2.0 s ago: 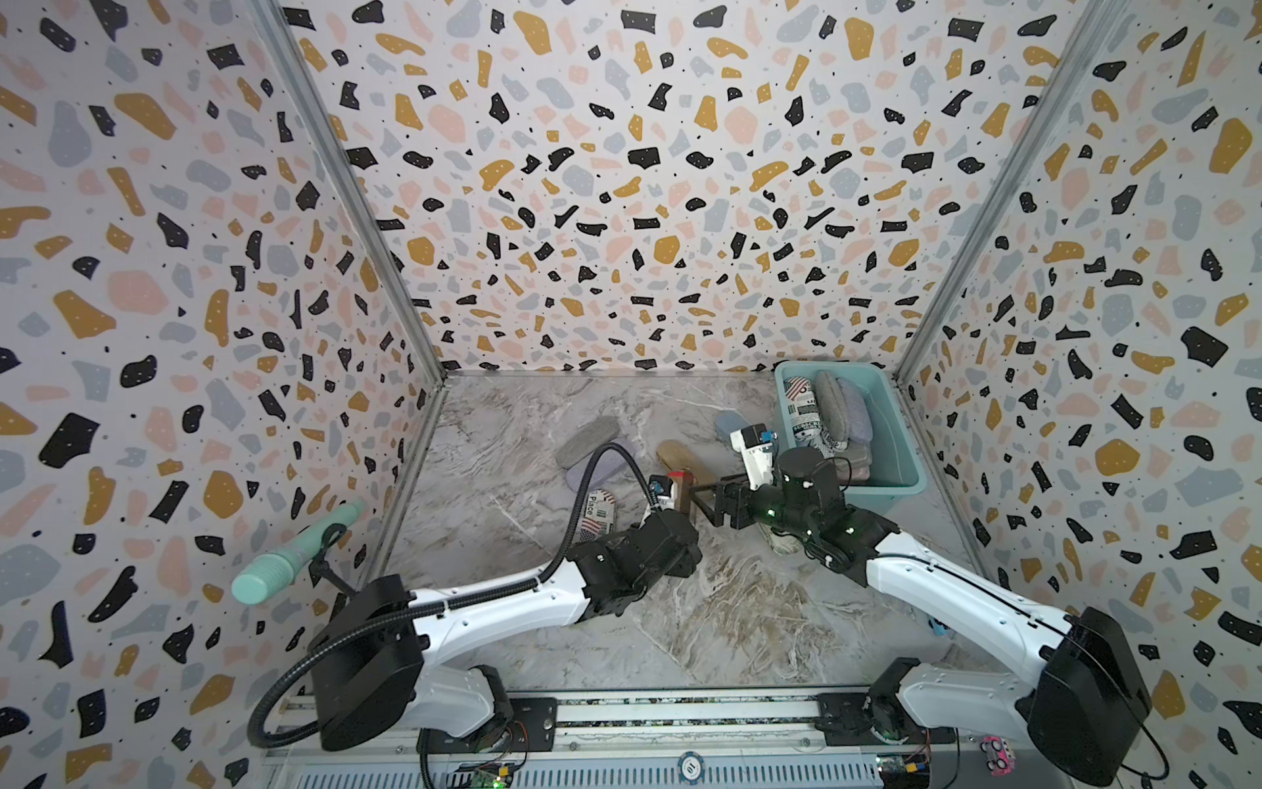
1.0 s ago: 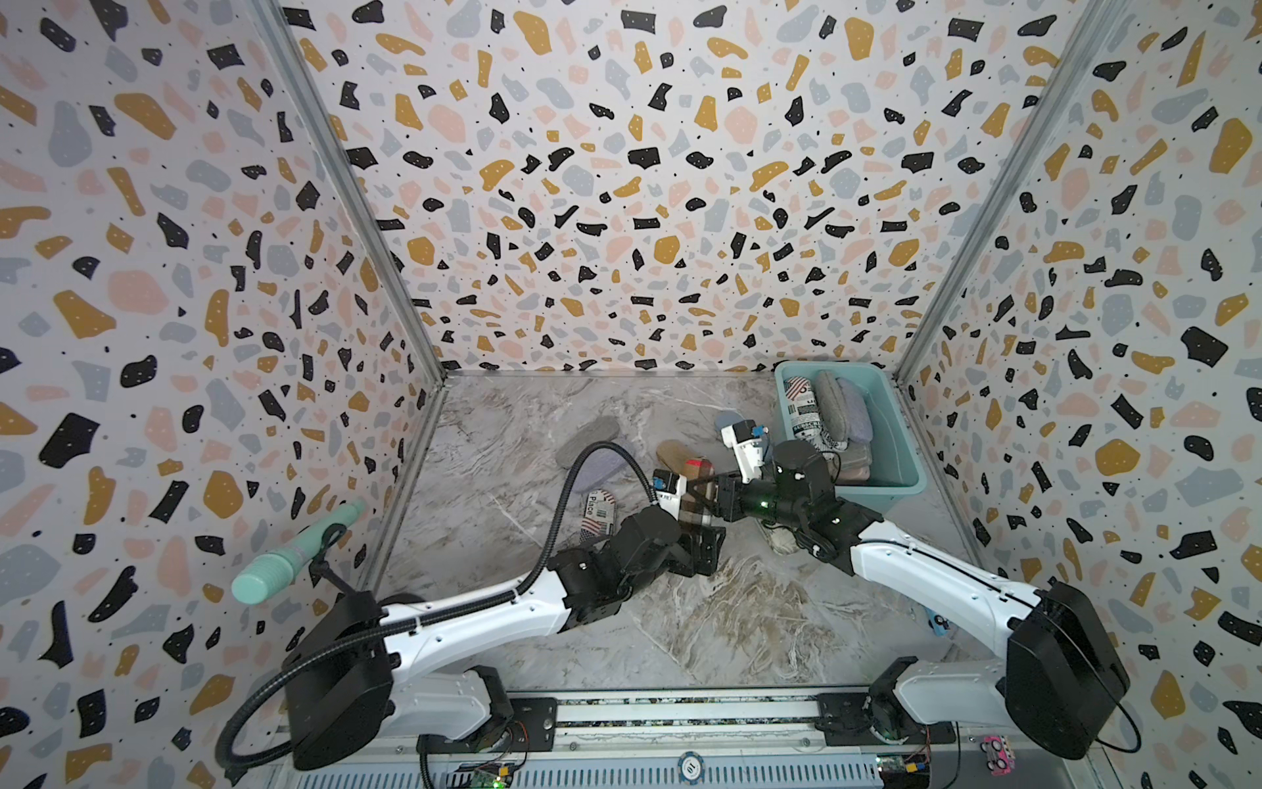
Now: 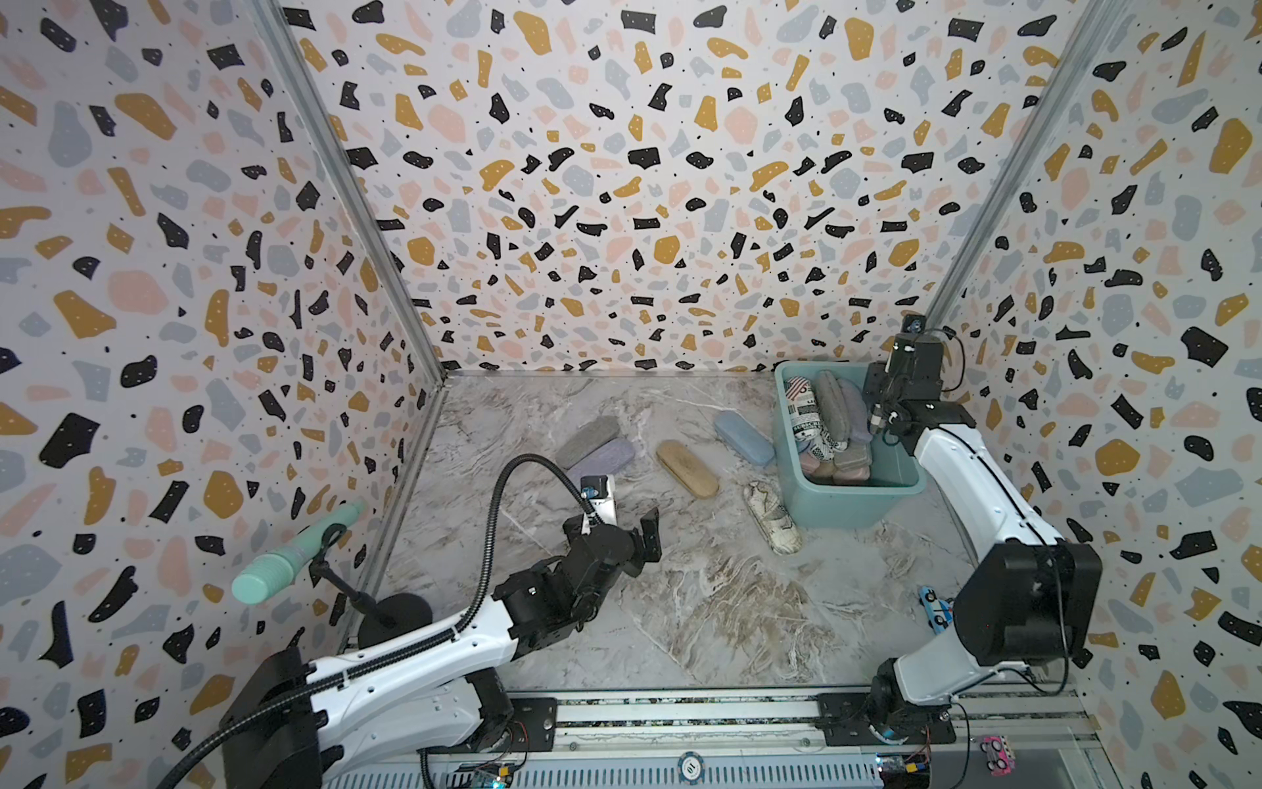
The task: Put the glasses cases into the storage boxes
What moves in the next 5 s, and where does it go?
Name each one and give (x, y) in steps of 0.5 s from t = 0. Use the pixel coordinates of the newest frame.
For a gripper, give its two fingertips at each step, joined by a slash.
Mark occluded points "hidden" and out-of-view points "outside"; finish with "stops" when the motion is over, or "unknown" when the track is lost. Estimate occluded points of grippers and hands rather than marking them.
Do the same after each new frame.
flag-print glasses case: hidden hidden hidden hidden hidden hidden hidden (635, 501) (654, 487) (658, 482) (686, 465)
robot's left gripper: (601, 510)/(655, 510) (598, 498)/(650, 494) (581, 495)/(631, 487) (562, 521)/(612, 513) (572, 542)/(609, 541) (570, 547)/(606, 547) (578, 542)/(609, 542) (611, 534)/(640, 536) (640, 521)/(666, 523) (649, 517)/(674, 519) (645, 513)/(682, 517)
robot's right gripper: (883, 370)/(902, 374) (860, 394)/(893, 395) (824, 383)/(864, 385) (736, 448)/(773, 441) (731, 465)/(765, 458) (723, 470)/(755, 463) (710, 475)/(740, 466) (677, 477)/(705, 472) (654, 484)/(676, 485) (657, 481)/(667, 482) (658, 490)/(667, 490)

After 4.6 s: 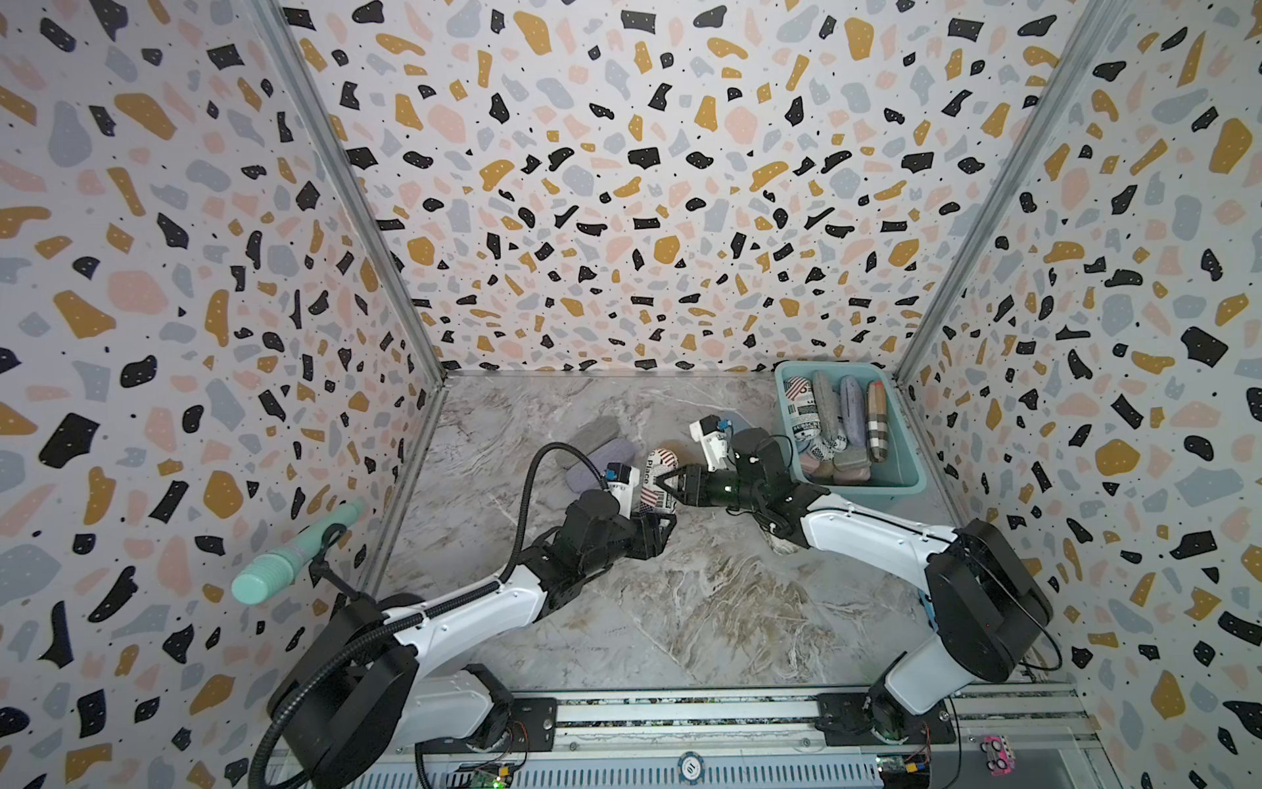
flag-print glasses case: (659, 481) (691, 462) (723, 443) (795, 412) (834, 420) hidden hidden hidden hidden hidden hidden
robot's left gripper: (648, 517)/(676, 520) (644, 512)/(681, 517) (609, 514)/(649, 520) (551, 524)/(597, 508) (545, 529)/(593, 512) (548, 525)/(597, 508) (551, 480)/(601, 463) (565, 462)/(611, 458) (579, 462)/(623, 464) (596, 479)/(640, 483) (593, 492)/(638, 494)
robot's right gripper: (656, 482)/(666, 483) (659, 489)/(668, 489) (700, 452)/(710, 453) (818, 391)/(831, 395) (815, 419)/(829, 422) (780, 440)/(810, 440) (795, 440)/(827, 442) stops

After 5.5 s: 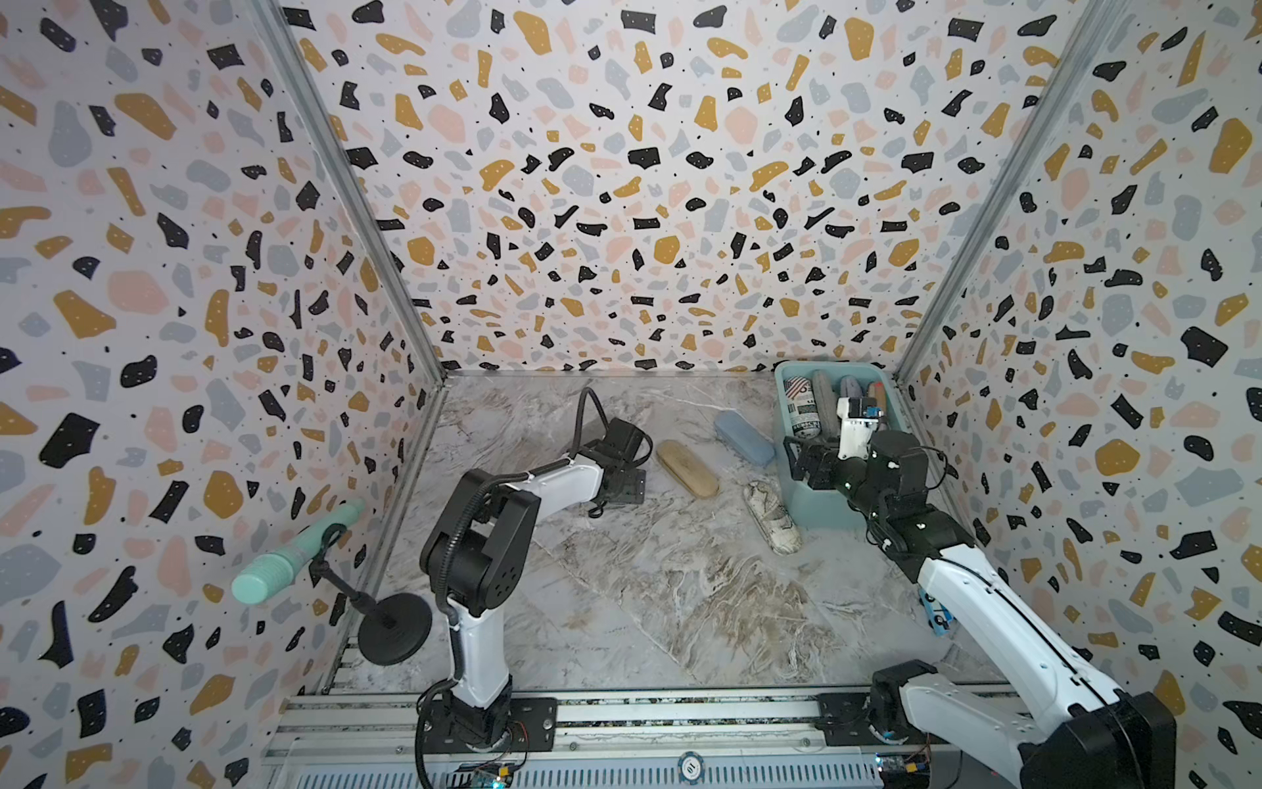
lavender glasses case: hidden hidden hidden hidden hidden hidden (678, 479) (683, 473) (684, 473) (715, 450) (827, 418)
robot's left gripper: (592, 486)/(634, 489) (594, 472)/(637, 477) (593, 478)/(633, 487) (595, 479)/(628, 488) (598, 479)/(627, 486) (614, 490)/(643, 496) (661, 502)/(688, 510) (673, 497)/(700, 504) (671, 497)/(707, 508) (651, 499)/(695, 513) (606, 506)/(653, 509)
robot's right gripper: (786, 440)/(825, 441) (785, 440)/(825, 442) (785, 440)/(825, 442) (786, 440)/(825, 442) (786, 441)/(824, 442) (768, 445)/(804, 444) (707, 467)/(733, 465) (686, 473)/(702, 473) (685, 474)/(694, 474) (707, 443)/(717, 443) (839, 401)/(853, 404)

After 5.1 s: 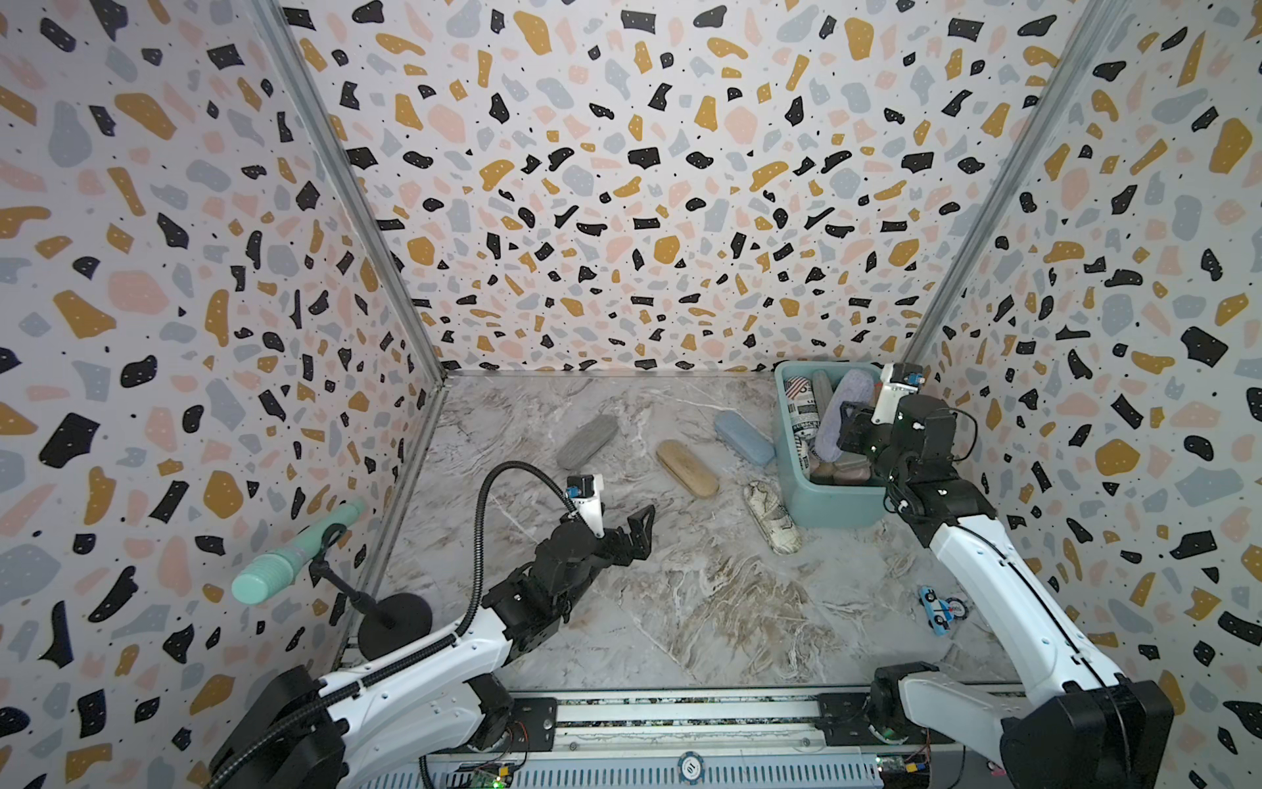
lavender glasses case: (844, 414) (824, 440) hidden hidden hidden hidden hidden hidden hidden hidden hidden
robot's left gripper: (604, 506)/(652, 509) (605, 509)/(652, 511) (604, 511)/(652, 512) (574, 448)/(625, 436) (553, 431)/(598, 422) (567, 441)/(609, 442) (562, 453)/(595, 455) (563, 453)/(592, 455) (570, 456)/(595, 456) (657, 439)/(684, 443) (696, 456)/(722, 466)
robot's right gripper: (843, 406)/(857, 409) (813, 445)/(830, 446) (804, 454)/(826, 455) (798, 436)/(830, 439) (784, 440)/(828, 442) (779, 443)/(822, 444) (778, 442)/(816, 442) (778, 442)/(815, 442) (777, 443)/(813, 443) (766, 441)/(796, 443) (729, 431)/(751, 434)

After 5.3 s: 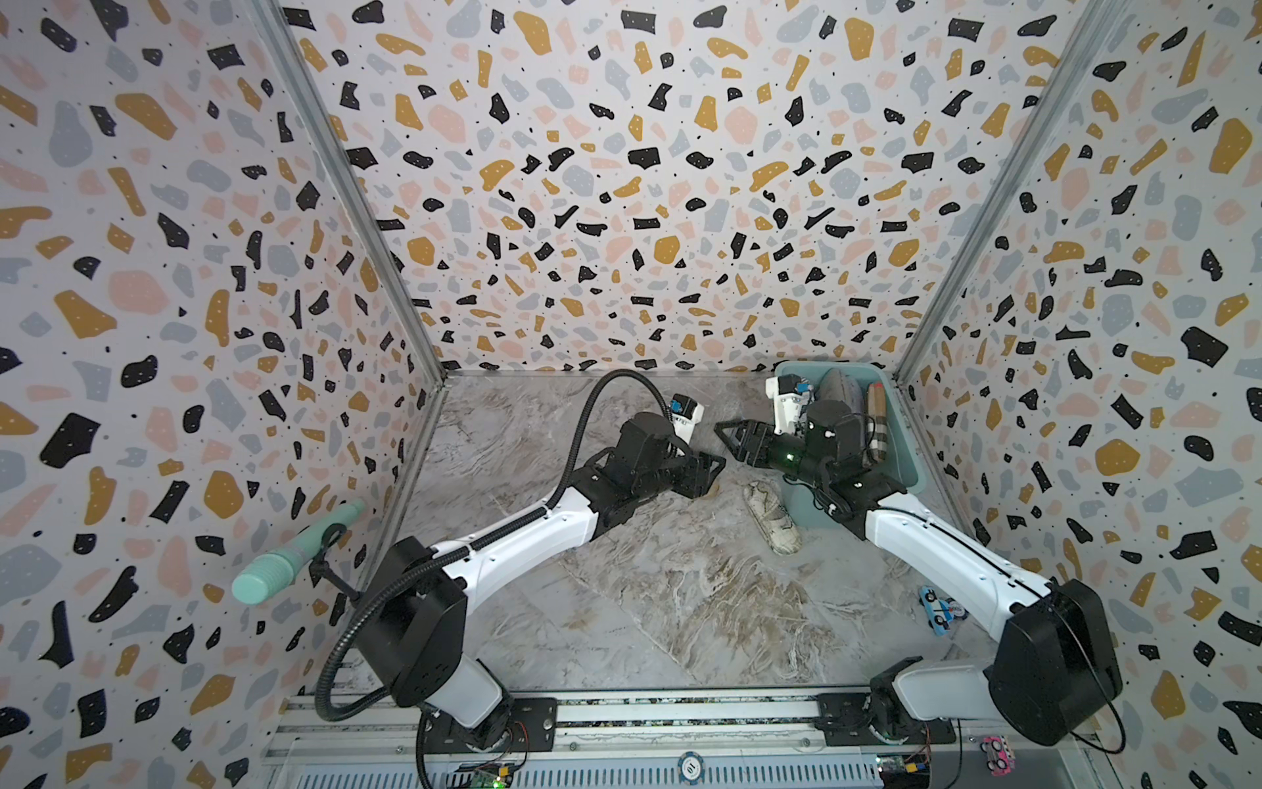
grey glasses case: (714, 438) (745, 423) (776, 408) (807, 400) (822, 403) (834, 406) stops
robot's left gripper: (699, 454)/(725, 463) (698, 455)/(726, 465) (693, 449)/(737, 467) (664, 432)/(713, 445) (658, 430)/(708, 440) (657, 430)/(707, 439) (656, 430)/(706, 439) (642, 427)/(693, 431) (592, 424)/(642, 413) stops
robot's right gripper: (716, 427)/(733, 431) (713, 425)/(724, 427) (727, 414)/(739, 415) (827, 377)/(843, 381) (855, 418)/(874, 422) (842, 444)/(861, 447) (830, 437)/(860, 440) (773, 421)/(804, 419) (709, 448)/(746, 436) (680, 469)/(715, 453) (672, 473)/(701, 459)

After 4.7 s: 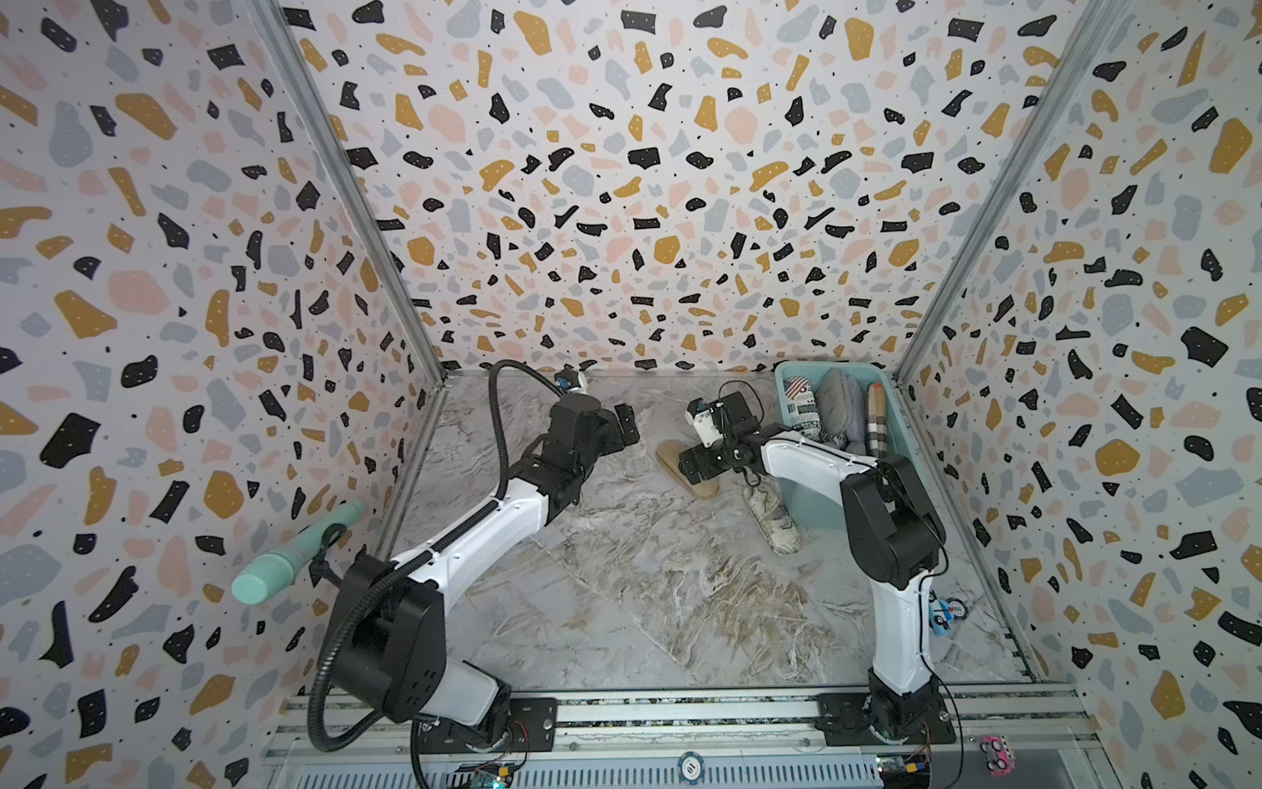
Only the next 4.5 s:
tan glasses case: (686, 467) (686, 467) (688, 462) (743, 416) (831, 419) (862, 442) (864, 450) hidden hidden (864, 462)
robot's right gripper: (679, 469)/(712, 453) (669, 474)/(692, 462) (671, 475)/(695, 464) (701, 409)/(728, 402) (834, 413)/(865, 420) (866, 437)/(898, 448) (861, 444)/(900, 457) (852, 441)/(891, 452) (795, 429)/(828, 430) (704, 485)/(732, 476)

